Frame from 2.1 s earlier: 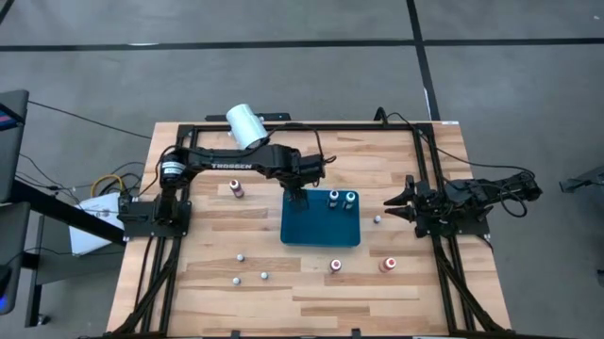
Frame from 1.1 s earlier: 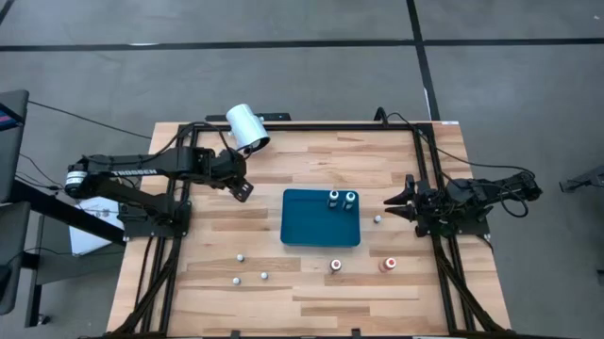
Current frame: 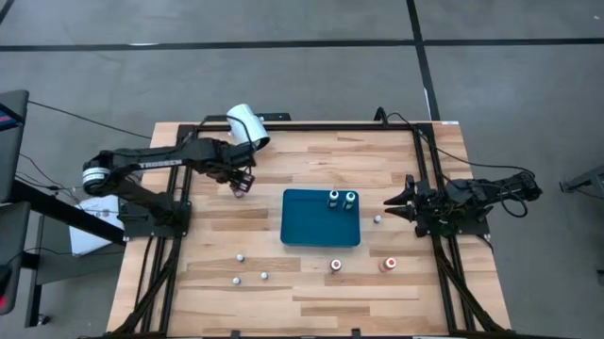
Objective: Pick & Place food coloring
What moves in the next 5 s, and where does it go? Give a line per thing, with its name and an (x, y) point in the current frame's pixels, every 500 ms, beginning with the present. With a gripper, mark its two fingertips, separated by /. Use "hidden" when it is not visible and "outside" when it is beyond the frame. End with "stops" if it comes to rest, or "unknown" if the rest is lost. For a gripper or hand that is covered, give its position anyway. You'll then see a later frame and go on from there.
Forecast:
dark red food coloring bottle: (237, 189) (225, 191) (223, 193) (222, 195) hidden hidden (220, 195) (220, 195) (220, 196) (219, 197) (225, 193)
robot's left gripper: (226, 176)/(236, 181) (231, 179)/(241, 184) (220, 182)/(229, 190) (220, 191)/(221, 202) (219, 195)/(217, 206) (221, 194)/(220, 205) (227, 190)/(224, 201) (233, 192)/(230, 202) (235, 193)/(232, 203) (233, 196)/(230, 205) (233, 198)/(231, 203)

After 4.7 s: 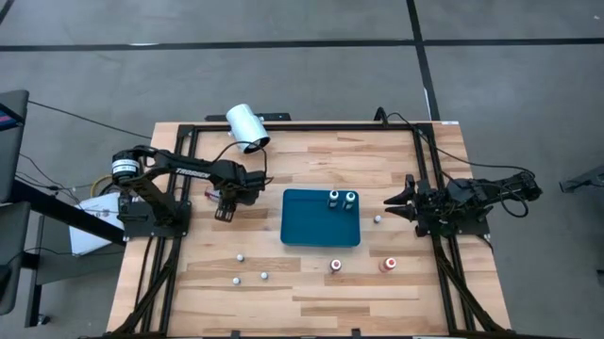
dark red food coloring bottle: (219, 197) (229, 190) (240, 183) (255, 179) (282, 181) (302, 186) (311, 189) (311, 192) (308, 193) (310, 195) (311, 197)
robot's left gripper: (233, 197)/(231, 204) (235, 195)/(234, 201) (255, 184)/(254, 190) (270, 171)/(270, 178) (298, 181)/(298, 189) (317, 177)/(317, 186) (321, 183)/(322, 191) (316, 182)/(318, 190) (311, 182)/(312, 189) (309, 184)/(310, 191) (316, 188)/(318, 195)
robot's right gripper: (385, 209)/(383, 204) (384, 209)/(383, 203) (384, 209)/(383, 204) (385, 207)/(384, 204) (386, 182)/(386, 181) (387, 180)/(387, 179) (387, 181)/(387, 179) (386, 183)/(386, 181) (385, 186)/(385, 183) (383, 194)/(385, 189) (384, 193)/(385, 187)

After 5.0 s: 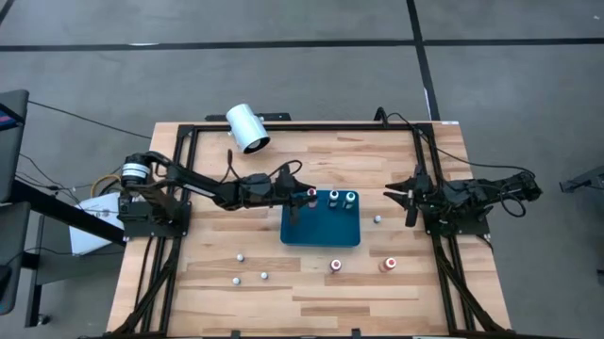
robot's left gripper: (316, 188)/(318, 195) (321, 193)/(323, 199) (322, 192)/(324, 199) (321, 191)/(324, 198) (321, 192)/(323, 199) (325, 193)/(328, 199) (324, 193)/(326, 200) (324, 190)/(327, 200) (324, 185)/(328, 195) (321, 170)/(326, 182) (302, 168)/(306, 181)

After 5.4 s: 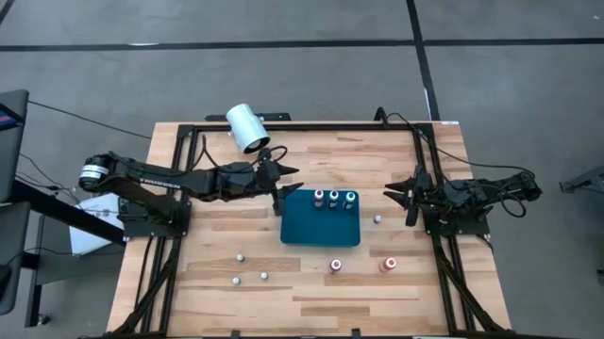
robot's left gripper: (299, 170)/(303, 183) (297, 180)/(300, 192) (273, 184)/(274, 196) (249, 181)/(251, 193) (239, 181)/(240, 193) (233, 179)/(234, 190) stops
robot's right gripper: (384, 192)/(385, 187) (384, 192)/(385, 186) (385, 195)/(385, 189) (380, 198)/(380, 194) (380, 223)/(380, 219) (387, 255)/(387, 251) (402, 271)/(401, 267) (405, 263)/(405, 260) (399, 262)/(401, 252) (396, 271)/(399, 257) (393, 270)/(398, 257)

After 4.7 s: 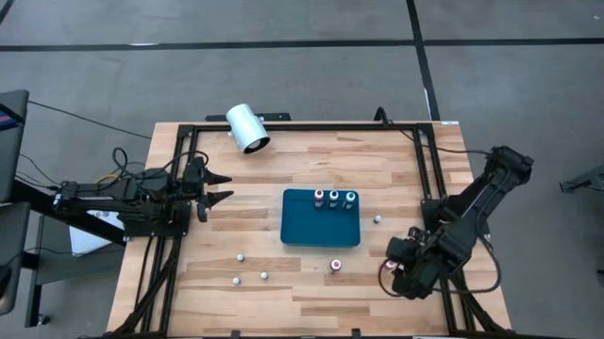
orange food coloring bottle: (387, 266) (387, 266) (387, 266) (387, 266) (387, 266) (387, 266) (388, 262) (383, 252) (364, 234) (341, 211) (321, 200)
robot's right gripper: (394, 272)/(398, 258) (392, 269)/(397, 256) (388, 265)/(392, 252) (389, 266)/(392, 254) (390, 263)/(392, 257) (390, 261)/(391, 259) (392, 260)/(392, 258) (386, 250)/(387, 248) (373, 230)/(374, 228) (351, 206)/(351, 204) (337, 194)/(337, 192)

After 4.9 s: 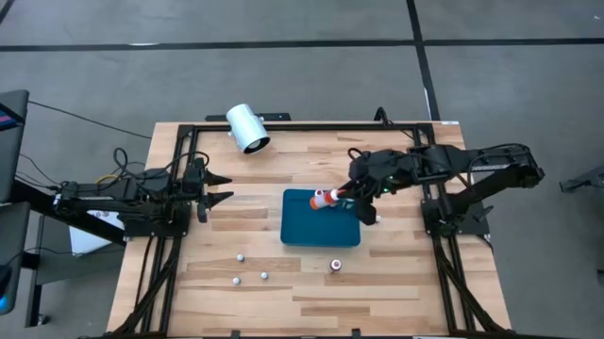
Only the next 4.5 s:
orange food coloring bottle: (325, 199) (308, 204) (303, 197) (305, 194) (306, 195) (306, 196) (306, 197) hidden hidden hidden
robot's left gripper: (233, 180)/(234, 192) (233, 181)/(234, 193) (233, 183)/(234, 194) (234, 187)/(234, 200) (240, 194)/(239, 206) stops
robot's right gripper: (339, 195)/(339, 193) (317, 200)/(317, 197) (307, 192)/(307, 189) (309, 186)/(309, 183) (308, 187)/(309, 185) (306, 188)/(307, 185) (308, 194)/(309, 191) stops

